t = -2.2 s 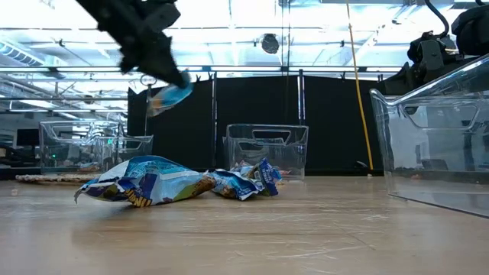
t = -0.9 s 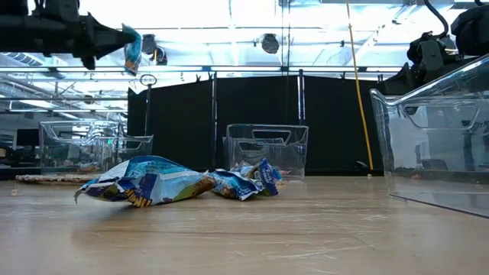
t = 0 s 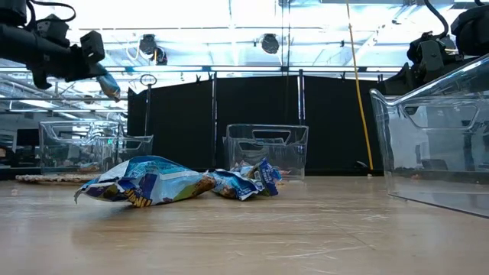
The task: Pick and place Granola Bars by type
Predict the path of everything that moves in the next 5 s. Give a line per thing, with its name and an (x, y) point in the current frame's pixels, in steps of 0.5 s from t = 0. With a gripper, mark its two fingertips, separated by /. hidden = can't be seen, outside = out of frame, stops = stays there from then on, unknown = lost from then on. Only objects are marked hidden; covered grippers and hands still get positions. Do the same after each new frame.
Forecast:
blue granola bar: (108, 82) (100, 64) (109, 75) (106, 93) (96, 126) (95, 146) (100, 152) (103, 151) (104, 156) (103, 163) (103, 163)
robot's left gripper: (105, 72)/(105, 72) (99, 55)/(99, 55) (114, 66)/(114, 66) (114, 80)/(114, 80) (105, 125)/(105, 125) (108, 145)/(108, 145) (112, 144)/(112, 144) (113, 143)/(114, 143) (113, 143)/(114, 142) (121, 135)/(129, 133) (145, 84)/(149, 79)

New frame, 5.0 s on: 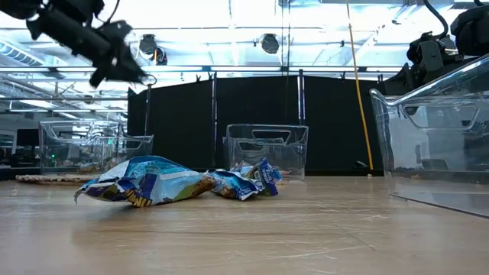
robot's left gripper: (145, 84)/(149, 79) (139, 29)/(137, 24) (36, 53)/(36, 53) outside outside outside outside outside (41, 182)/(41, 182) (69, 156)/(72, 157) (88, 157)/(100, 156)

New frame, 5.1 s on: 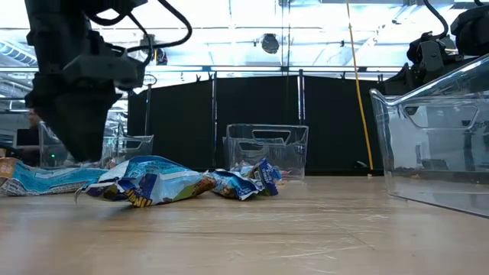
blue and white granola bar: (47, 180) (52, 179) (57, 178) (61, 177) (117, 121) (137, 106) (122, 71) (101, 29) (122, 36) (134, 65) (116, 70)
robot's left gripper: (83, 162)/(95, 161) (75, 174)/(88, 174) (71, 188)/(82, 191) (75, 189)/(77, 190) (138, 131)/(139, 131) (157, 96)/(157, 96) (155, 115)/(155, 115) (123, 18)/(123, 17) (146, 21)/(145, 21) (141, 64)/(142, 63) (126, 70)/(127, 70)

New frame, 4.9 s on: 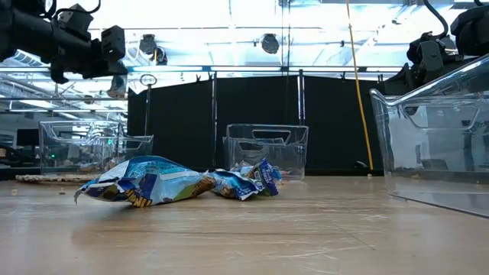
blue and white granola bar: (118, 78) (109, 40) (109, 58) (109, 76) (109, 93) (105, 114) (102, 135) (99, 157) (98, 162) stops
robot's left gripper: (127, 71)/(127, 71) (116, 33)/(117, 33) (106, 31)/(107, 30) (115, 73)/(115, 73) (120, 96)/(120, 96) (111, 125)/(112, 125) (100, 156)/(100, 156) (108, 157)/(109, 157) (106, 156)/(113, 155) (119, 135)/(126, 134) (155, 86)/(159, 81)

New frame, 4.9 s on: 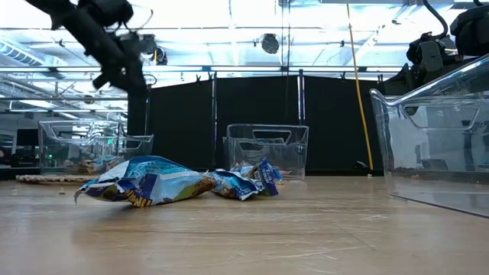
blue and orange granola bar: hidden hidden hidden hidden hidden hidden (46, 178) (52, 178) (53, 178) (55, 176) (65, 168)
robot's left gripper: (146, 100)/(151, 97) (130, 58)/(127, 43) outside outside outside outside (43, 191)/(43, 191) (81, 149)/(80, 148) (106, 149)/(100, 151) (91, 179)/(82, 188) (92, 176)/(88, 180)

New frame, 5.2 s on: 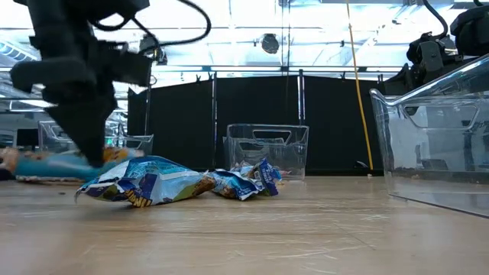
blue and orange granola bar: (69, 164) (101, 139) (134, 115) (157, 93) (139, 86) (120, 92) (114, 96) (102, 92) (80, 135) (79, 143) (81, 143)
robot's left gripper: (98, 167)/(98, 167) (160, 92)/(159, 92) (172, 54)/(171, 54) (170, 79)/(170, 79) (144, 73)/(144, 73) (122, 82)/(122, 82) (120, 72)/(120, 72) (108, 89)/(109, 89) (84, 134)/(86, 134) (84, 140)/(85, 140) (88, 139)/(91, 139)

